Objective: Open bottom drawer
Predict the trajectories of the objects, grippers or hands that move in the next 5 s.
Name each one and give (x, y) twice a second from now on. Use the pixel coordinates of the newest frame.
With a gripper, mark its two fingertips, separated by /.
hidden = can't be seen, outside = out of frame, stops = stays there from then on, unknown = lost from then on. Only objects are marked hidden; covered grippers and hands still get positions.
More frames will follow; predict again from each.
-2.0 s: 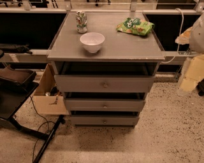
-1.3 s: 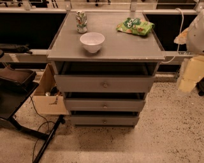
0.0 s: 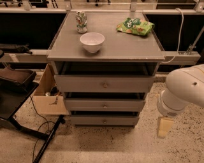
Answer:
robot gripper with yellow fingers: (161, 137)/(158, 97) (145, 134)/(144, 100) (135, 132)/(134, 103) (132, 134)/(131, 105) (127, 139)/(125, 111) (123, 142)/(122, 117) (123, 145)/(122, 120) (120, 144)/(119, 120) (118, 140)/(116, 118) (115, 138)/(114, 116) (113, 135)/(112, 115)

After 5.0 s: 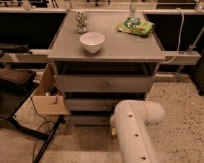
gray drawer with round knob: (105, 117) (105, 118) (105, 121) (105, 121) (105, 122) (105, 122) (105, 122) (105, 123) (105, 123) (105, 123) (105, 125)
robot gripper with yellow fingers: (113, 135)/(112, 115) (113, 129)/(112, 120) (113, 127)/(113, 124) (114, 128)/(114, 125) (115, 129)/(114, 126) (115, 130)/(115, 126) (115, 130)/(115, 126) (116, 135)/(115, 124) (117, 139)/(114, 121) (117, 141)/(114, 121) (117, 141)/(115, 126)

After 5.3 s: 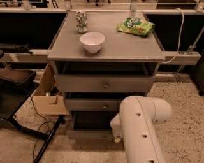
robot gripper with yellow fingers: (117, 141)/(116, 130) (117, 140)/(117, 135) (118, 140)/(117, 137) (118, 140)/(117, 137) (118, 140)/(117, 137) (118, 141)/(117, 136) (118, 148)/(117, 131) (118, 150)/(116, 130) (118, 153)/(116, 128) (118, 157)/(116, 133) (118, 157)/(117, 144)

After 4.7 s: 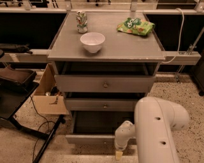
robot gripper with yellow fingers: (118, 160)/(117, 139) (118, 155)/(117, 145) (118, 150)/(118, 147) (118, 150)/(117, 147) (118, 150)/(117, 147) (118, 149)/(118, 147) (118, 149)/(118, 146) (118, 151)/(117, 145) (117, 158)/(117, 138) (118, 161)/(117, 135) (118, 161)/(117, 133)

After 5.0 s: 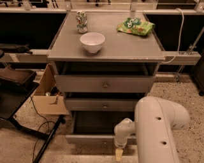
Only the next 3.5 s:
robot gripper with yellow fingers: (118, 161)/(117, 133) (118, 159)/(117, 135) (118, 153)/(117, 141) (118, 152)/(117, 140) (118, 151)/(117, 139) (118, 156)/(117, 133) (119, 158)/(117, 130) (120, 154)/(118, 126)

